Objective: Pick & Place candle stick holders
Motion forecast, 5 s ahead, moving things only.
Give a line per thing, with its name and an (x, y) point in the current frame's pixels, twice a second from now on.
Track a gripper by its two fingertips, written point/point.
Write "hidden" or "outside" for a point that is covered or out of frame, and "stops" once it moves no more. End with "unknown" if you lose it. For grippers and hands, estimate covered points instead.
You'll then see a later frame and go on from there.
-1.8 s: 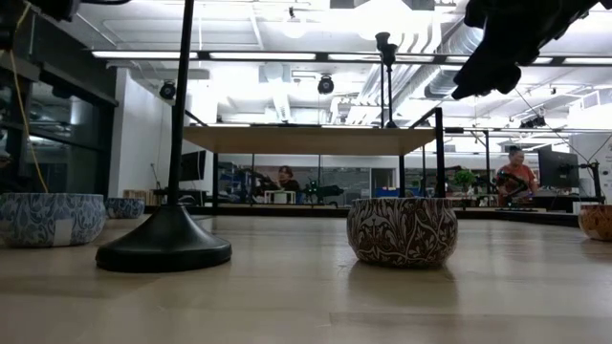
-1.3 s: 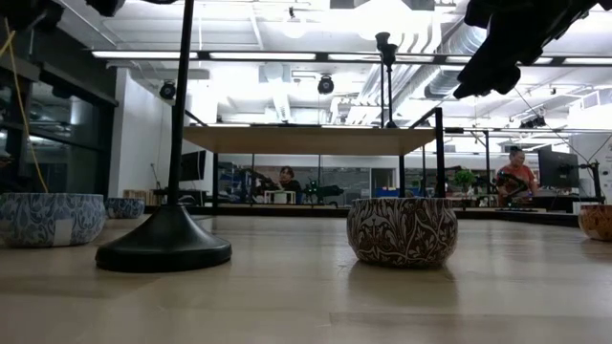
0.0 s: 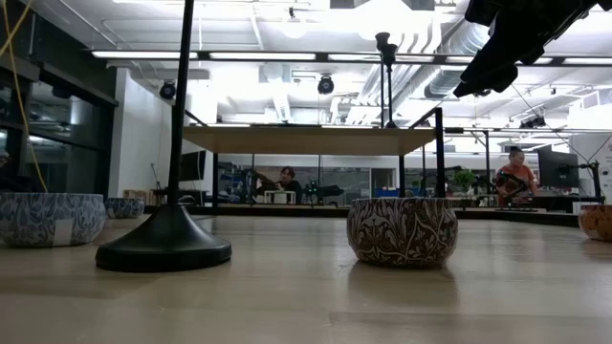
black candlestick holder: hidden hidden hidden hidden hidden (6, 139) (30, 93) (90, 53) (172, 36) (251, 30) (298, 39)
robot's right gripper: (459, 81)/(453, 94) (460, 80)/(453, 94) (460, 80)/(453, 94) (460, 81)/(453, 94) (460, 81)/(453, 94) (458, 76)/(450, 90) (452, 57)/(443, 74) (427, 22)/(415, 42) (420, 18)/(408, 38) (420, 18)/(408, 38) (417, 23)/(407, 42)

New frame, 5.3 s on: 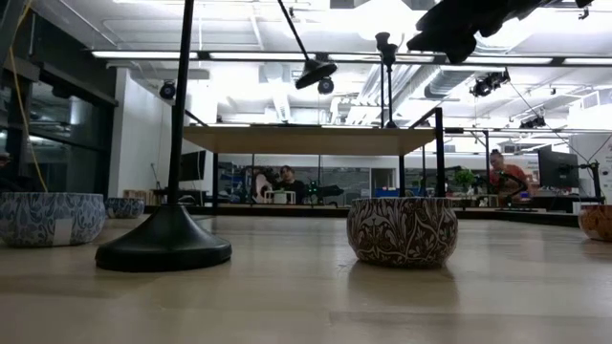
black candlestick holder: (300, 44) (303, 67) (313, 50) (311, 54) (310, 57) (312, 56) (318, 51) stops
robot's left gripper: outside (265, 3)/(265, 3) outside outside outside outside outside stops
robot's right gripper: (412, 28)/(405, 45) (408, 31)/(404, 48) outside/(386, 7) outside outside outside stops

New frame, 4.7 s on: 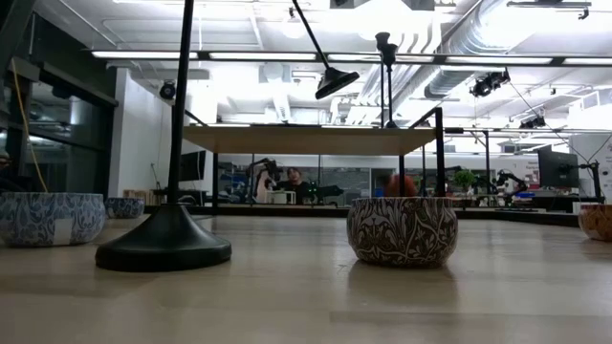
robot's left gripper: outside outside outside outside outside outside outside (170, 12)/outside (144, 34)/(144, 23) (145, 52)/(145, 41) (145, 52)/(145, 42)
robot's right gripper: outside outside outside outside outside outside outside outside outside outside (312, 4)/(315, 5)

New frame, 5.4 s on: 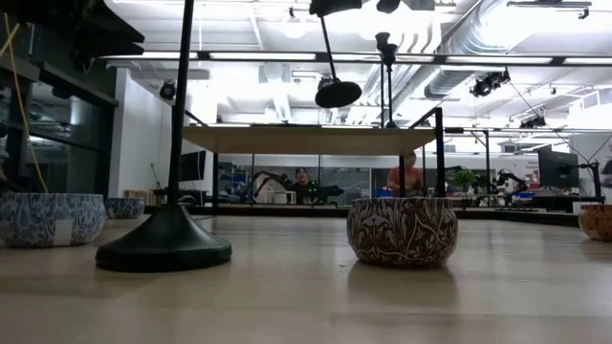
black candlestick holder: (331, 59) (316, 57) (302, 58) (314, 57) (349, 53) (365, 55) (340, 67) (327, 73) (331, 76) (334, 79) (339, 81)
robot's left gripper: (145, 52)/(145, 42) (138, 67)/(139, 57) (135, 61)/(134, 49) (130, 65)/(128, 53) stops
robot's right gripper: (313, 11)/(316, 12) (298, 7)/(300, 9) (289, 8)/(292, 9) outside outside (353, 5)/(356, 7) (333, 20)/(336, 21) (322, 33)/(325, 33) (325, 45)/(328, 45) (328, 50)/(331, 50) (340, 52)/(343, 52)

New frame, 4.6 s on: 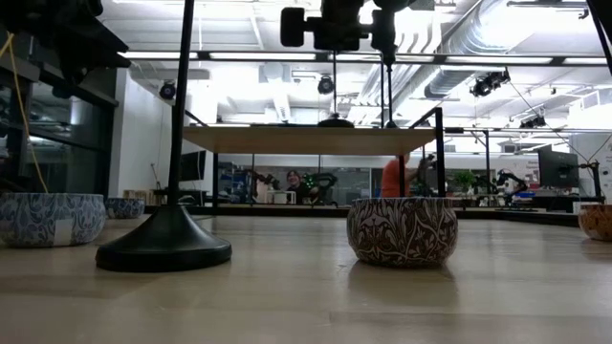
robot's right gripper: (333, 51)/(335, 51) (341, 54)/(344, 54) (346, 62)/(349, 62) (344, 60)/(347, 60) (344, 60)/(347, 60) (344, 60)/(347, 60) (342, 53)/(345, 53) (340, 60)/(343, 60) (342, 63)/(345, 62) (336, 65)/(345, 64) (327, 61)/(345, 58)

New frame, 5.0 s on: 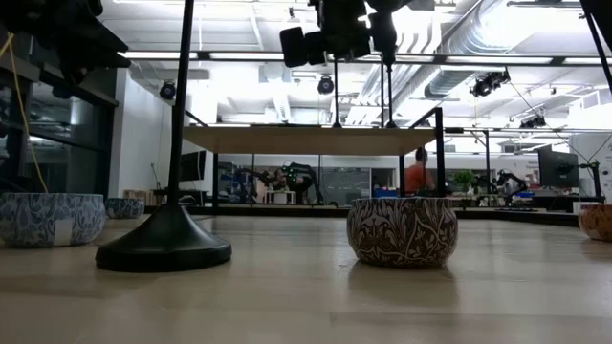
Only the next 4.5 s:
robot's right gripper: (327, 61)/(345, 58) (320, 45)/(340, 37) (314, 27)/(332, 15) outside outside (373, 5)/(374, 15) (404, 28)/(403, 39) (433, 48)/(428, 54) (435, 57)/(432, 63) (434, 59)/(433, 65)

